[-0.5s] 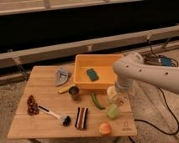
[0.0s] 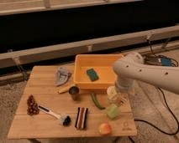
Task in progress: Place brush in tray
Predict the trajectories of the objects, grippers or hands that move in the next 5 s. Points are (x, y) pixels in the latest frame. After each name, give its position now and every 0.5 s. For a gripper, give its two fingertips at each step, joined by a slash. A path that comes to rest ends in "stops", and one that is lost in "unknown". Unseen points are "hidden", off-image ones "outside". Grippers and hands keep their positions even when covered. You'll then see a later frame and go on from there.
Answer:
robot's right gripper: (110, 98)/(129, 92) (110, 98)/(129, 92) (110, 98)/(129, 92) (110, 98)/(129, 92) (100, 104)/(118, 95) (76, 120)/(92, 104) (63, 129)/(75, 109) (57, 133)/(67, 112) (57, 128)/(67, 108) (57, 129)/(68, 110) (62, 124)/(67, 114)

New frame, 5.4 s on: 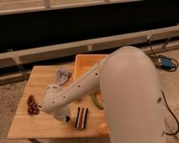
white dish brush with black bristles: (56, 115) hidden hidden hidden hidden (55, 88) (62, 71) (76, 60) (88, 57) (93, 60) (98, 66)
robot's right gripper: (64, 119)/(65, 117) (65, 116)/(65, 115) (63, 114)/(64, 113) (62, 105)/(63, 103) (60, 99)/(61, 98) (60, 88)/(61, 86) (68, 71)/(69, 70) (79, 60)/(81, 59) (90, 59)/(94, 58) (89, 64)/(102, 59) (87, 64)/(105, 58)

